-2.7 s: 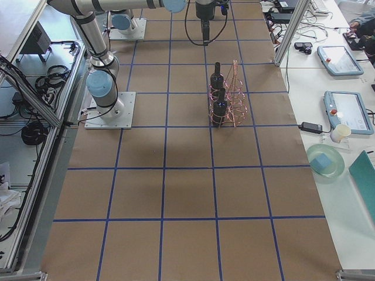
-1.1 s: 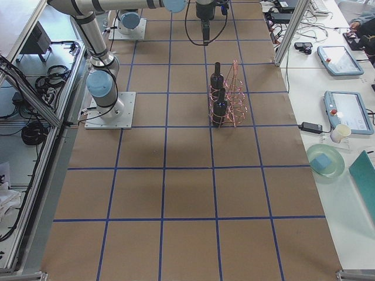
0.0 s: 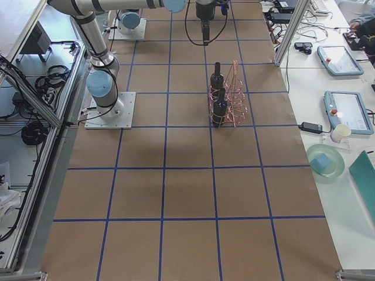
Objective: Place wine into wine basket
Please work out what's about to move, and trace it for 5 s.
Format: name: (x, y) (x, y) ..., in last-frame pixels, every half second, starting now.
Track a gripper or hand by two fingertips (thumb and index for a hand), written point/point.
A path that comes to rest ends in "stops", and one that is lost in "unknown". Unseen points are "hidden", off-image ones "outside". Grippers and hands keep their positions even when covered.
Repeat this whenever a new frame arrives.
dark wine bottle: hidden hidden hidden hidden (213, 5) (208, 12) (201, 21) (194, 29) (187, 35) (182, 41) (181, 43)
robot's left gripper: outside outside outside outside outside outside (202, 5)/(203, 8) (189, 17)/(190, 20) (182, 22)/(182, 25) (182, 26)/(182, 29) (180, 29)/(180, 32)

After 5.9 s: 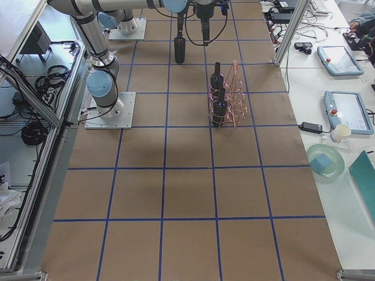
human hand: (353, 28)/(350, 26) (353, 28)/(350, 26) outside outside outside outside (362, 31)/(359, 33) outside outside outside outside
robot's left gripper: (180, 31)/(180, 35) (184, 20)/(184, 27) outside/(200, 4) outside outside outside outside outside outside outside outside
robot's right gripper: (205, 34)/(206, 46) (205, 34)/(206, 46) (204, 35)/(205, 46) (207, 36)/(208, 48) (205, 26)/(206, 37) (197, 17)/(195, 27) (188, 21)/(186, 30) (184, 27)/(182, 36) (182, 27)/(180, 35) (180, 29)/(179, 34) (180, 31)/(180, 34)

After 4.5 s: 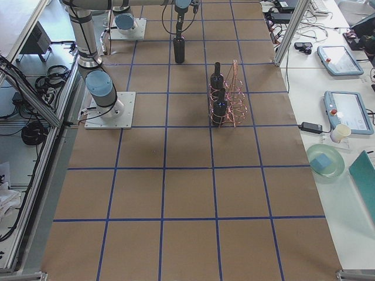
dark wine bottle: (179, 46) (179, 46) (180, 47) (184, 49) (190, 54) (201, 65) (211, 75) (215, 80) (220, 85) (221, 90) (220, 95)
robot's right gripper: (180, 29)/(179, 34) (180, 31)/(180, 34) (181, 30)/(181, 33) (186, 27)/(186, 30) (192, 41)/(192, 44) (200, 55)/(200, 59) (215, 57)/(216, 61) (224, 62)/(226, 67) (225, 67)/(227, 72) (228, 76)/(229, 80) (227, 82)/(228, 82)

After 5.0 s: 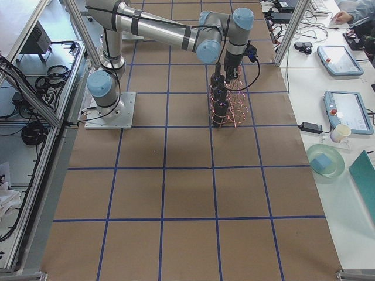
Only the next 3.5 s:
robot's right gripper: (227, 82)/(228, 83) (225, 66)/(228, 74) (208, 41)/(212, 54) (198, 35)/(202, 47) (195, 23)/(195, 35) stops

